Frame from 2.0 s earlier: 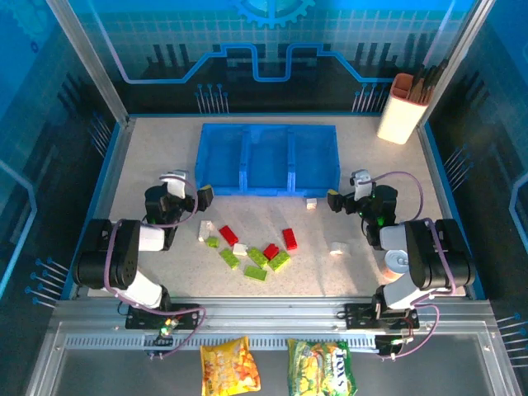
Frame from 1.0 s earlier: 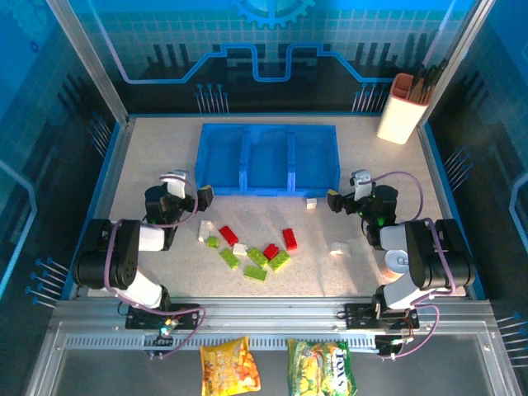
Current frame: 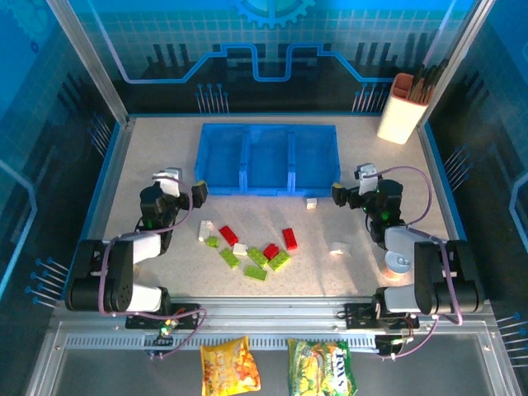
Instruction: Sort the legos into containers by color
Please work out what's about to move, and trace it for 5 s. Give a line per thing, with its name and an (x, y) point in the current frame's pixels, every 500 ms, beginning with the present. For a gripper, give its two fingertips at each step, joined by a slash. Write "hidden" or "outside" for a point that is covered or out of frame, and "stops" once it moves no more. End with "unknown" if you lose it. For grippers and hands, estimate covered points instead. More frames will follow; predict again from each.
long red lego brick: (290, 239) (290, 239) (290, 239) (290, 239) (290, 239) (290, 239) (290, 240) (291, 240) (295, 227) (305, 198) (312, 176)
robot's left gripper: (175, 179)/(202, 182) (168, 184)/(195, 181) (168, 199)/(194, 189) (172, 211)/(198, 202) stops
robot's right gripper: (336, 184)/(362, 176) (330, 192)/(357, 184) (313, 207)/(340, 199) (301, 220)/(327, 212) (283, 226)/(302, 221) (280, 238)/(296, 234) (283, 240)/(296, 237) (285, 240)/(295, 238) (285, 232)/(294, 229) (297, 204)/(306, 202) (309, 172)/(318, 172)

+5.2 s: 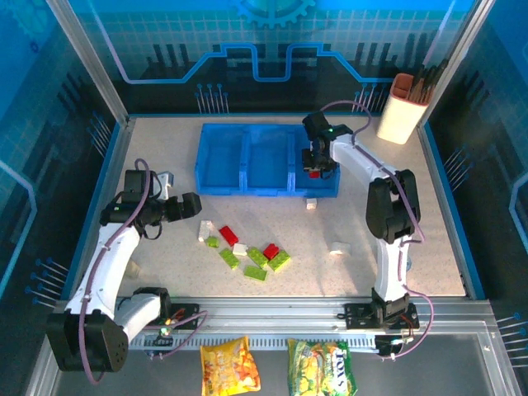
robot's left gripper: (170, 211)/(197, 205) (171, 212)/(197, 205) (171, 212)/(198, 206) (171, 212)/(198, 206) (172, 213)/(198, 207) (196, 216)/(221, 214) (217, 222)/(240, 222) (214, 229)/(232, 229) (205, 235)/(221, 235) (206, 241)/(221, 242) (208, 241)/(219, 242)
robot's right gripper: (309, 169)/(318, 169) (310, 169)/(317, 168) (309, 170)/(318, 170) (308, 167)/(320, 166) (312, 161)/(326, 160) (309, 198)/(324, 197) (310, 216)/(325, 213) (318, 222)/(334, 221) stops

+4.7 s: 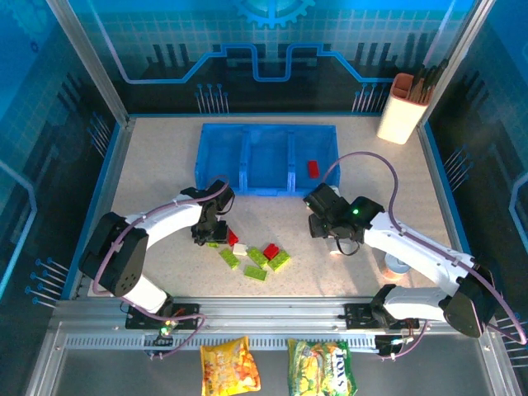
small green lego brick: (212, 242) (213, 242) (213, 238) (235, 214) (258, 191) (267, 177) (267, 170) stops
robot's left gripper: (207, 241)/(221, 242) (209, 241)/(219, 242) (208, 236)/(218, 237) (223, 210)/(233, 211) (253, 185)/(262, 186) (267, 176)/(276, 177) (263, 169)/(271, 170) (260, 168)/(270, 170) (260, 167)/(271, 168) (258, 159)/(270, 161) (236, 181)/(248, 182)
robot's right gripper: (317, 225)/(333, 223) (318, 226)/(334, 224) (319, 226)/(335, 224) (320, 226)/(336, 224) (330, 228)/(347, 227) (338, 231)/(355, 230) (341, 237)/(359, 235) (342, 237)/(359, 236) (343, 238)/(360, 237) (336, 238)/(354, 237) (331, 240)/(348, 239)

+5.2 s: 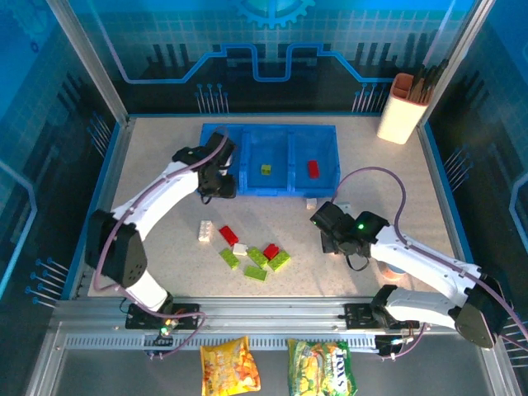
long white lego brick: (205, 231) (205, 231) (205, 231) (206, 231) (207, 230) (206, 227) (211, 208) (216, 185) (220, 172) (222, 169) (224, 167)
robot's left gripper: (217, 192)/(230, 193) (199, 222)/(213, 222) (198, 231)/(213, 231) (200, 234)/(212, 234) (201, 234)/(211, 234) (201, 231)/(211, 231) (204, 211)/(214, 211) (212, 188)/(222, 188) (214, 170)/(224, 171) stops
robot's right gripper: (330, 241)/(346, 239) (327, 243)/(343, 241) (326, 244)/(342, 241) (325, 244)/(341, 242) (325, 244)/(342, 241) (329, 244)/(345, 241) (330, 243)/(347, 241) (338, 246)/(354, 245) (341, 247)/(358, 247) stops

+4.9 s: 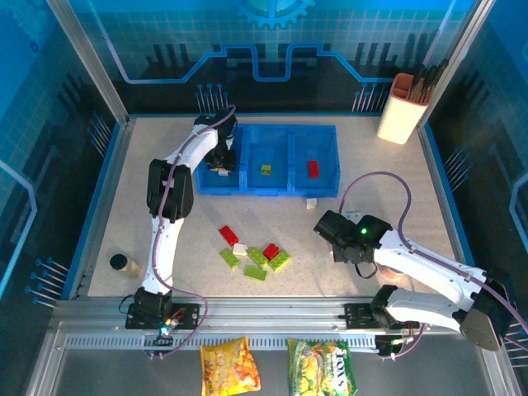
long red lego brick: (229, 236) (229, 236) (229, 236) (229, 236) (229, 236) (229, 236) hidden (229, 236) (229, 236) (228, 236) (241, 228)
robot's left gripper: (218, 170)/(228, 171) (218, 171)/(228, 172) (217, 168)/(228, 169) (208, 176)/(220, 177) (185, 197)/(197, 196) (178, 208)/(190, 206) (180, 199)/(192, 197) (183, 199)/(194, 196) stops
robot's right gripper: (343, 250)/(360, 249) (344, 250)/(362, 249) (341, 243)/(359, 242) (324, 242)/(341, 239) (288, 243)/(304, 236) (241, 242)/(255, 234) (227, 243)/(240, 236) (225, 241)/(237, 234) (224, 241)/(233, 236) (225, 240)/(232, 236) (233, 229)/(240, 225)

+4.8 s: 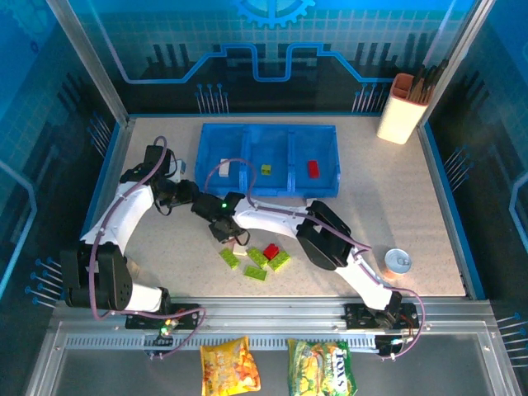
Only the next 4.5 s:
long red lego brick: (229, 232) (258, 223) (288, 217) (310, 208) (312, 187) (312, 167) (308, 164) (307, 167) (306, 170) (304, 172)
robot's right gripper: (227, 235)/(234, 231) (253, 224)/(261, 221) (290, 221)/(298, 219) (308, 212)/(317, 211) (308, 188)/(317, 187) (308, 167)/(317, 166) (300, 166)/(308, 166) (301, 171)/(309, 171) (300, 171)/(310, 171) (304, 168)/(315, 169)

